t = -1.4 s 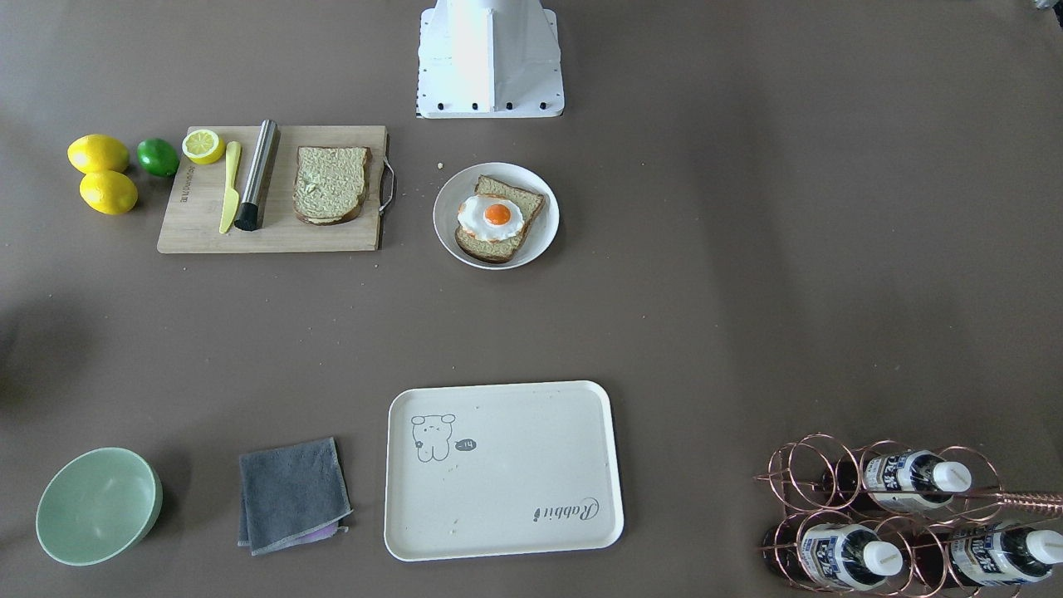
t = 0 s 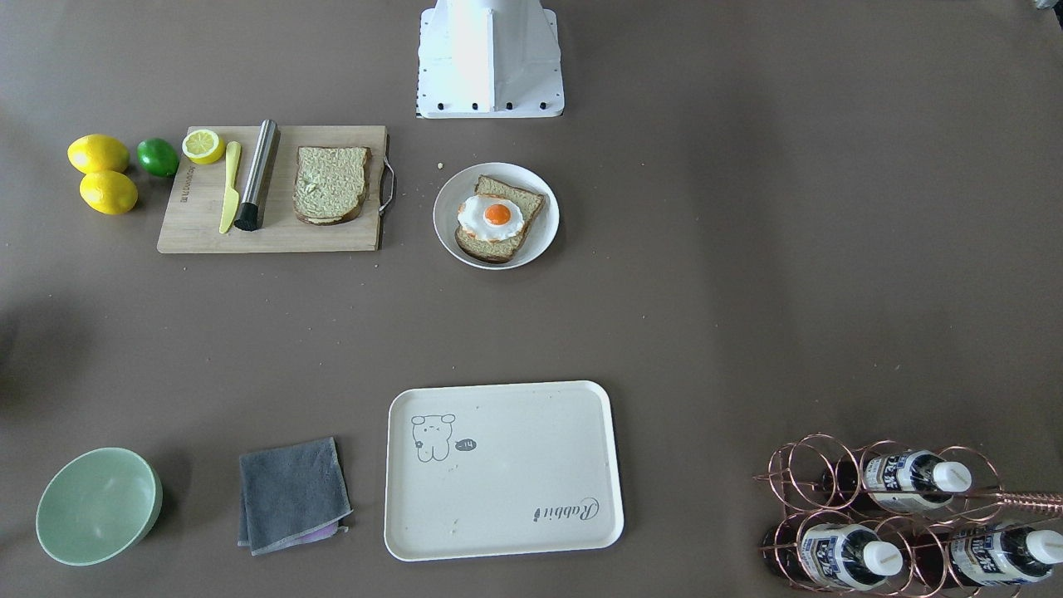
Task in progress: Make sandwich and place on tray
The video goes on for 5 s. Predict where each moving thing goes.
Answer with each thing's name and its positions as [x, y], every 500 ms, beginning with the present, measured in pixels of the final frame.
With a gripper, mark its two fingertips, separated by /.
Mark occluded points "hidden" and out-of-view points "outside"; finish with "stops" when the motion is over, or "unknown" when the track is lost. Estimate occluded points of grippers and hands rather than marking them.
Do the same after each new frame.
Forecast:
left gripper: outside outside outside outside outside outside [65, 234]/[3, 226] [166, 220]/[109, 218] [285, 201]/[234, 206] [299, 185]/[256, 190] [312, 172]/[277, 177]

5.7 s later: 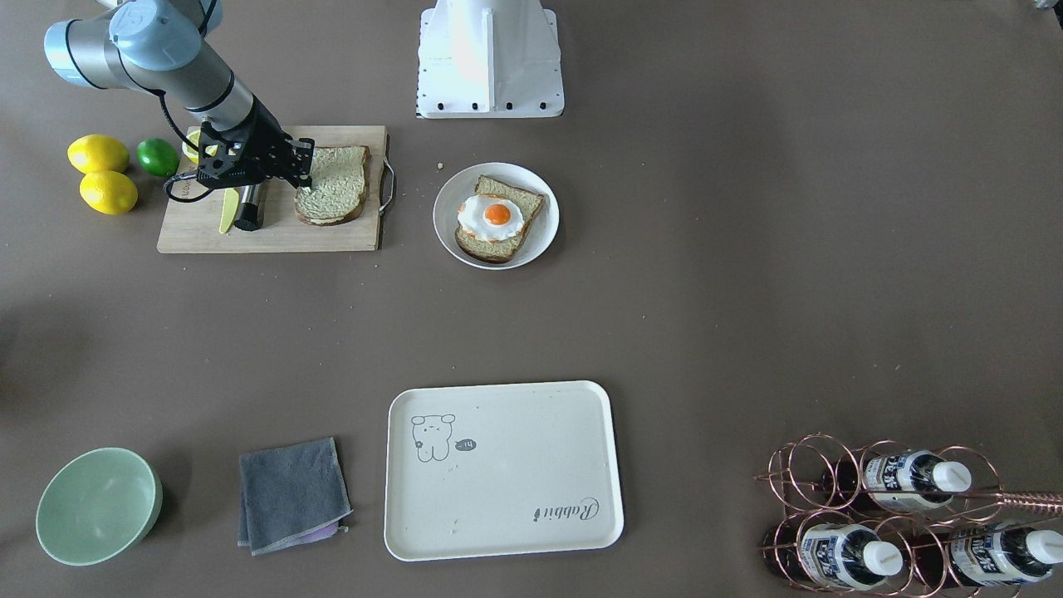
plain bread slice: [330, 183] [342, 175] [393, 181] [444, 186] [490, 192] [493, 200] [496, 207] stops
left gripper: [309, 188]/[299, 188] [316, 178]/[307, 178] [367, 180]/[358, 180] [418, 182]/[409, 182] [464, 185]/[455, 185] [470, 192]/[456, 190] [476, 198]/[457, 195] [477, 205]/[452, 200] [426, 216]/[389, 212] [375, 226]/[326, 223] [324, 236]/[264, 233]

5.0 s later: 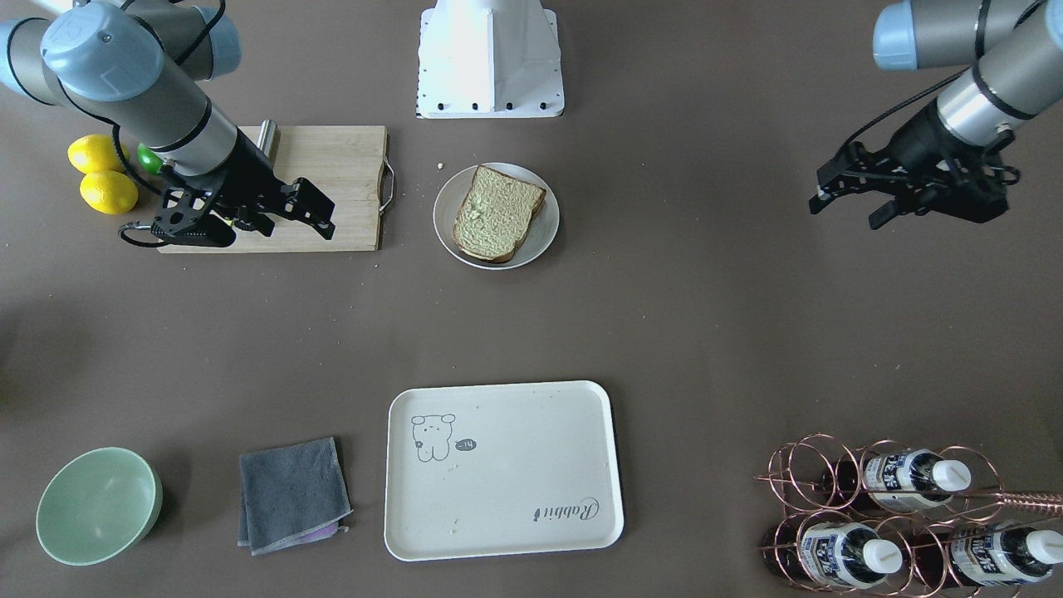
plain bread slice: [498, 214] [498, 214] [498, 214] [497, 214] [496, 214] [495, 214] [493, 210] [491, 212] [490, 255] [488, 297] [496, 365]
round white plate: [495, 216] [495, 216] [495, 216] [495, 216] [495, 216] [495, 215] [495, 213] [495, 215] [492, 255] [490, 296] [498, 363]
bread slice with brown crust: [498, 219] [498, 219] [498, 219] [498, 219] [497, 219] [496, 219] [495, 215] [493, 217] [492, 258] [490, 299] [498, 365]
left gripper: [329, 236]/[269, 233] [277, 241]/[215, 240] [224, 245]/[162, 247] [211, 246]/[148, 248] [203, 246]/[139, 249] stops
right gripper: [814, 209]/[874, 226] [701, 219]/[754, 238] [588, 228]/[635, 250] [565, 226]/[602, 245] [552, 222]/[580, 239] [542, 219]/[561, 233] [542, 217]/[557, 229] [543, 219]/[553, 227] [547, 246]/[556, 252] [550, 272]/[558, 277] [557, 336]/[566, 341]

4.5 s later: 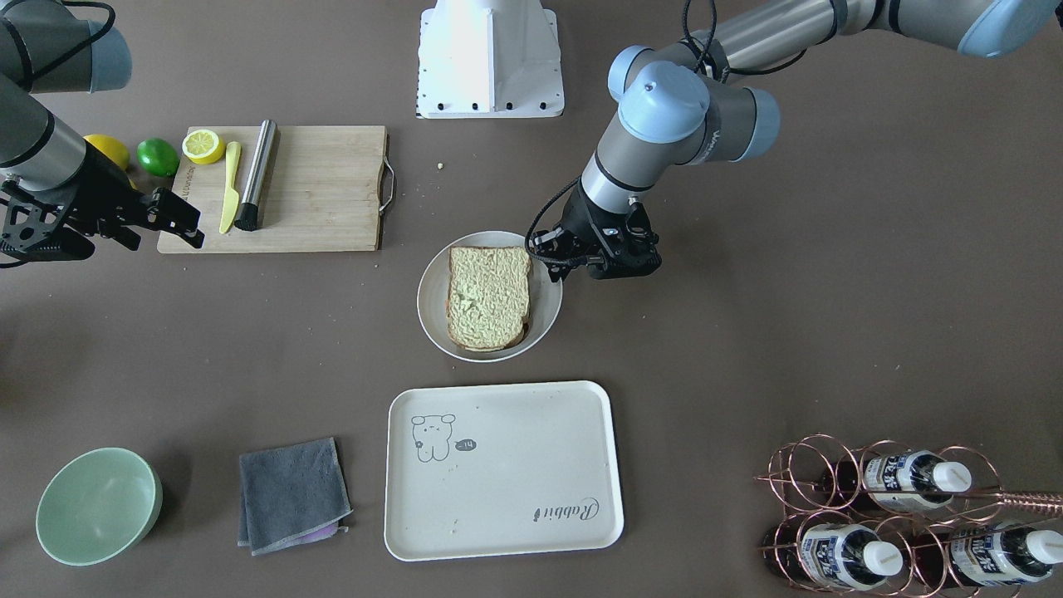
plain bread slice: [488, 297] [496, 365] [504, 433] [506, 463] [505, 467] stops
round white plate: [490, 296] [498, 363] [505, 430] [507, 458] stops
bread slice with brown crust: [490, 299] [498, 365] [505, 432] [507, 461] [505, 464] stops
right gripper: [550, 272]/[558, 277] [557, 336]/[566, 341] [565, 400]/[573, 405] [573, 422]/[589, 424] [581, 416]/[610, 414] [589, 411]/[631, 405] [727, 350]/[761, 345] [880, 283]/[904, 281] [1033, 216]/[1047, 216] outside outside

